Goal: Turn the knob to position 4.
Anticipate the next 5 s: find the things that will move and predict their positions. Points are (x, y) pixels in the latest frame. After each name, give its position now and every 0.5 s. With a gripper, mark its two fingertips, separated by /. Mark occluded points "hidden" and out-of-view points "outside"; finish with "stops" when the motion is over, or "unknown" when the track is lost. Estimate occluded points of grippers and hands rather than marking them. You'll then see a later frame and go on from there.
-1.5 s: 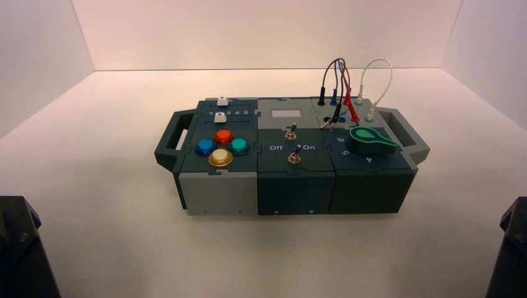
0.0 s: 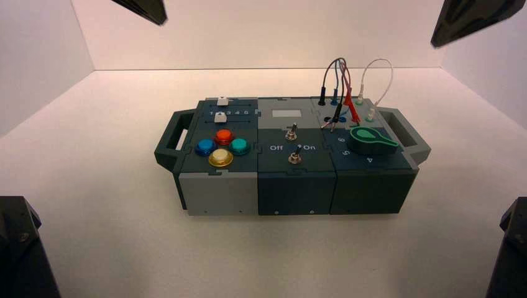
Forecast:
left gripper: (160, 25)/(166, 20) (172, 42)/(179, 37) (184, 60)/(193, 55) (185, 62)/(193, 57) (185, 59)/(193, 55) (194, 56)/(202, 52) (214, 50)/(222, 44) (235, 44)/(243, 37) (239, 49)/(248, 42) (244, 53)/(253, 47) (249, 58)/(258, 52)
right gripper: (431, 43)/(436, 47) (414, 81)/(420, 84) (397, 118)/(404, 121) (392, 135)/(399, 138) (390, 145)/(397, 148) (387, 151)/(394, 153) stops

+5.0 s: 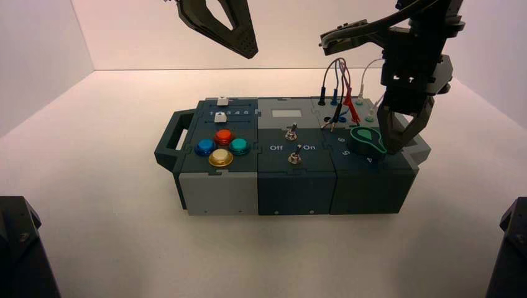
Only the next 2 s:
right gripper: (386, 151)/(394, 154) (384, 151)/(392, 154) (383, 152)/(391, 155) (384, 148)/(391, 151) (385, 141)/(392, 143)

